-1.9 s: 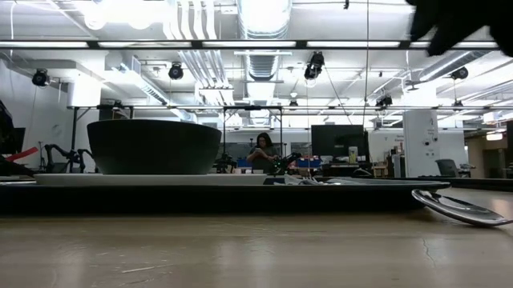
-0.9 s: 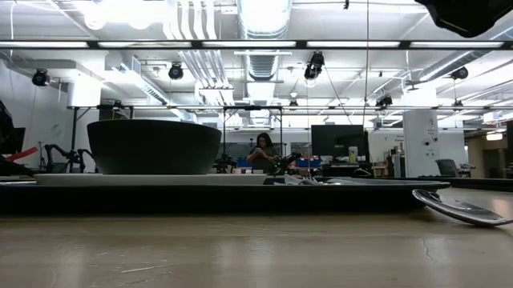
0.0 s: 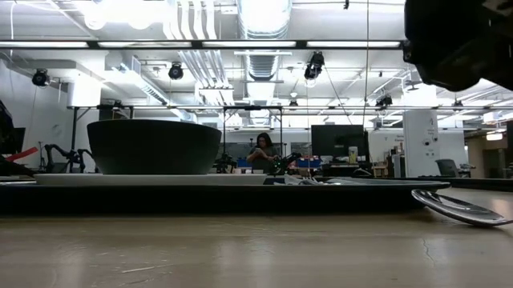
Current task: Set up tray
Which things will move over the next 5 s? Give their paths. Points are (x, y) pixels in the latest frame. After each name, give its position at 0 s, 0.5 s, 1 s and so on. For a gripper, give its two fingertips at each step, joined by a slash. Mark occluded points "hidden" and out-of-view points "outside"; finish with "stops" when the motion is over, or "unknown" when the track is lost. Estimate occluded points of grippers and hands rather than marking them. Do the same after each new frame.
metal spoon with teal handle: (491, 211) (491, 211) (491, 211) (489, 212) (483, 207) (439, 157) (386, 138) (346, 154) (322, 162) (310, 165) (307, 172)
robot's right gripper: outside outside outside outside outside (490, 182)/(495, 185) (338, 138)/(344, 141) (311, 154)/(316, 155) (312, 162)/(316, 162) (301, 163)/(304, 164) (301, 166)/(304, 167)

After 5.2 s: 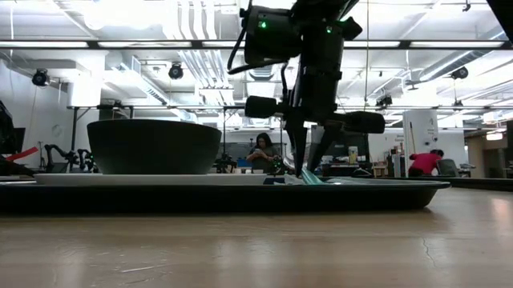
robot's right gripper: (302, 175)/(305, 176) (310, 183)/(314, 183) (299, 184)/(303, 184) (300, 184)/(303, 185) (301, 184)/(305, 185) (297, 183)/(309, 184) (282, 160)/(292, 162) (250, 138)/(258, 141) (248, 137)/(256, 140) (249, 139)/(255, 141) (243, 121)/(245, 123)

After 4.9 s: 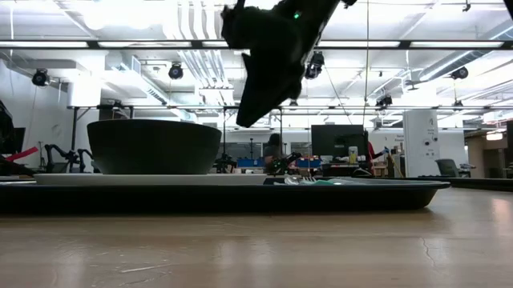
robot's right gripper: (241, 125)/(244, 126) (281, 117)/(276, 118) (462, 4)/(434, 18) outside outside outside outside outside outside/(511, 20) outside/(510, 33) outside/(511, 32)

